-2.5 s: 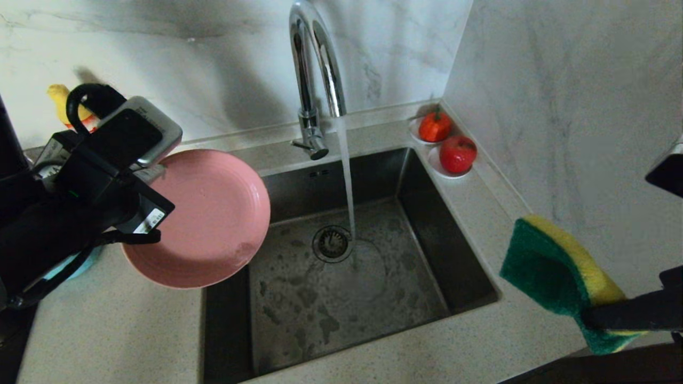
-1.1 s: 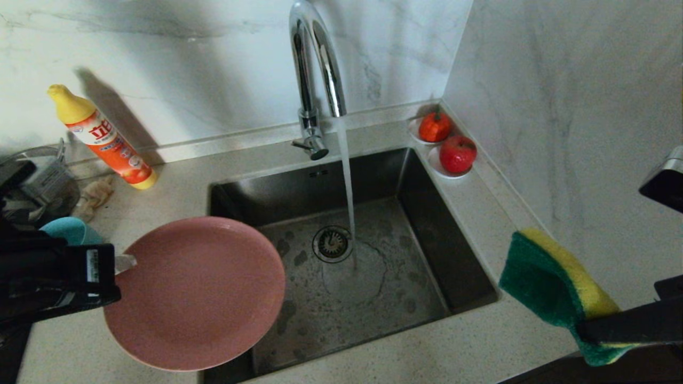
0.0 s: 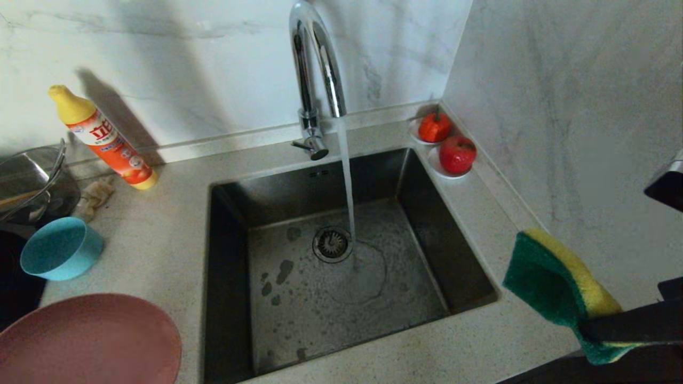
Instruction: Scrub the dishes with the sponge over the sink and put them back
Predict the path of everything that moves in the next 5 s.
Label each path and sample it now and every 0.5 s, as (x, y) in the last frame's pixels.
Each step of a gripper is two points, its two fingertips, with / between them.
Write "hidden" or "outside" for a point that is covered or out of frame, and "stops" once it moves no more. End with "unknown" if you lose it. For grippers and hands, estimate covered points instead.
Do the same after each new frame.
pink plate: (81, 366) (69, 382) (86, 362) (94, 331) (94, 313) (93, 311) (93, 318) (95, 323) stops
yellow and green sponge: (569, 294) (566, 291) (559, 289) (549, 292) (544, 294) (543, 294) (543, 296) (543, 301) (543, 302) (541, 304) (536, 305)
robot's left gripper: outside outside outside (11, 368)/(12, 367) (14, 348)/(15, 348) (23, 358)/(24, 358) (28, 368)/(29, 368) (33, 381)/(35, 381) outside/(40, 382) outside/(58, 360) outside/(38, 309)
robot's right gripper: (590, 332)/(589, 332) (588, 328)/(587, 328) (578, 324)/(578, 324) (565, 327)/(564, 327) (560, 327)/(560, 327) (560, 328)/(559, 328) (560, 330)/(559, 329) (559, 335)/(558, 334) (559, 336)/(559, 336) (558, 338)/(557, 338) (552, 338)/(551, 338)

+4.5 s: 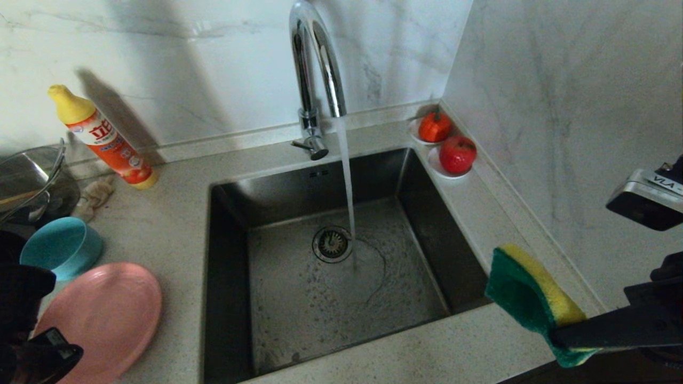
yellow and green sponge: (541, 304) (536, 305) (538, 301) (544, 299) (559, 299) (571, 307) (577, 332) (578, 349) (560, 333) (541, 314) (534, 301)
robot's left gripper: outside/(58, 363) outside/(39, 314) (34, 264)/(35, 264) (146, 268)/(147, 268) (167, 297)/(167, 297) (132, 313)/(133, 313) (133, 308)/(134, 308) (131, 296)/(132, 296) (131, 287)/(131, 287) stops
robot's right gripper: (558, 338)/(557, 338) (552, 338)/(552, 338) (552, 334)/(551, 334) (554, 320)/(554, 320) (566, 318)/(566, 318) (586, 339)/(587, 339) (609, 374)/(610, 373) (599, 382)/(600, 381) (583, 363)/(584, 361) (556, 336)/(557, 335) (548, 323)/(549, 322)

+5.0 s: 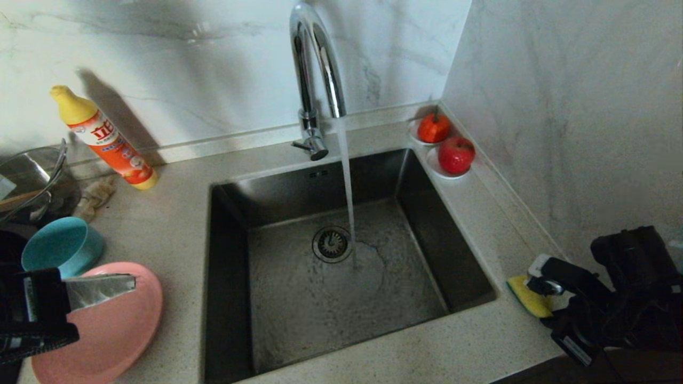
yellow and green sponge: (534, 301) (532, 312) stops
robot's left gripper: (131, 284)/(132, 284) (131, 287)/(132, 287) (132, 288)/(133, 288) (131, 288)/(132, 288) (128, 291)/(129, 291) (130, 291)/(131, 290) (129, 288)/(130, 288) (130, 284)/(131, 284) (126, 274)/(127, 274) (121, 267)/(121, 267) (123, 257)/(124, 257)
robot's right gripper: (548, 323)/(549, 322) (544, 335)/(563, 310) (549, 340)/(577, 301) (549, 336)/(580, 299) (578, 299)/(579, 298) (662, 276)/(663, 275) outside outside outside outside outside

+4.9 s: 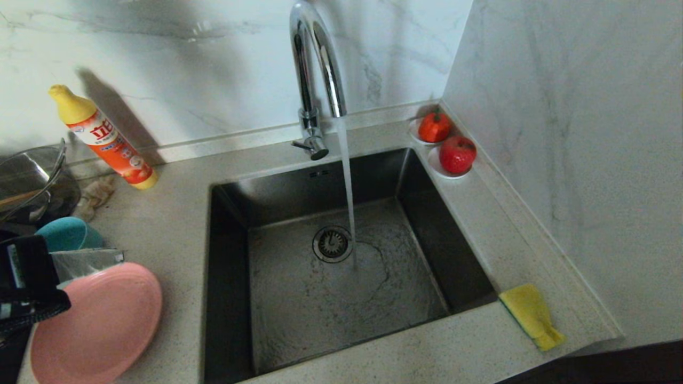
robot's left gripper: (120, 259)/(121, 259) (127, 259)/(128, 259) (119, 258)/(120, 258) (106, 262)/(106, 261) (99, 266)/(100, 266) (137, 278)/(137, 278) (218, 258)/(219, 258) (276, 236)/(276, 236) (294, 213)/(294, 213) (295, 196)/(295, 196) (300, 184)/(301, 184)

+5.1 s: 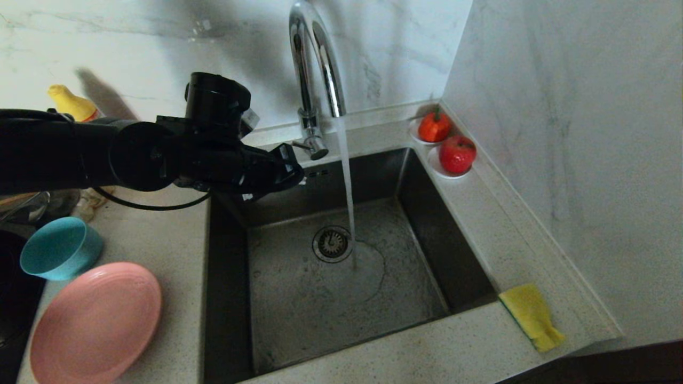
robot's left gripper: (301, 183)/(302, 182) (301, 170)/(302, 170) (299, 164)/(300, 164) (301, 157)/(302, 157) (303, 153)/(304, 152) (303, 149)/(304, 148) (296, 144)/(297, 144) (290, 142)/(290, 142) (269, 140)/(269, 140) (171, 137)/(171, 137) outside

